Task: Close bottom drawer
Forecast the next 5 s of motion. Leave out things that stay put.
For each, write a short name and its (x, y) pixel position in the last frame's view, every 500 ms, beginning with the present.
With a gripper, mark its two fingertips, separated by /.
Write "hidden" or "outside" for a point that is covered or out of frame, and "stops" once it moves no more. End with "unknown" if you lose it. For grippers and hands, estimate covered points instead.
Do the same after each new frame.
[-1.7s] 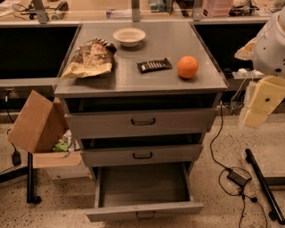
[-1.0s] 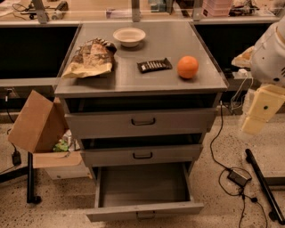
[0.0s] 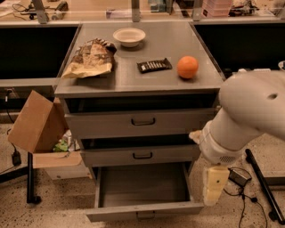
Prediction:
robot gripper with yellow fingers: (190, 136)/(208, 204) (187, 147)/(204, 212) (184, 159)/(200, 220) (183, 172)/(194, 226) (180, 189)/(184, 226) (174, 204)/(174, 226) (170, 216)/(171, 226) (169, 222)/(170, 226) (170, 224)/(172, 226) (173, 225)/(175, 226) (174, 223)/(176, 226)

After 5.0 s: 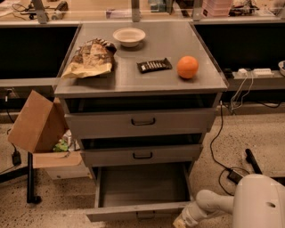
gray drawer with black handle: (144, 193) (144, 192) (144, 190) (143, 188) (143, 186) (143, 184) (143, 183) (143, 181) (143, 180) (142, 178) (142, 177)
robot gripper with yellow fingers: (174, 223)/(176, 226) (173, 220)/(176, 224) (172, 216)/(175, 221) (172, 212)/(175, 217) (172, 208)/(175, 213) (171, 205)/(174, 210) (171, 202)/(174, 207) (171, 200)/(174, 204) (171, 197)/(174, 202) (170, 195)/(173, 199) (170, 192)/(173, 196)

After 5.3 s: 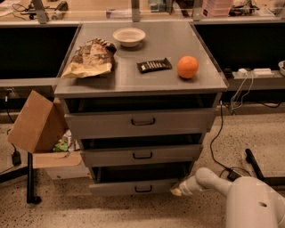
gray drawer with black handle: (142, 175) (142, 175) (142, 174) (142, 173) (142, 172) (142, 171) (142, 171) stops
robot gripper with yellow fingers: (171, 190)/(174, 194) (170, 190)/(173, 194) (169, 188)/(173, 192) (169, 186)/(172, 191) (168, 185)/(171, 189) (167, 184)/(170, 188) (166, 183)/(169, 187) (166, 182)/(169, 186) (165, 181)/(168, 185) stops

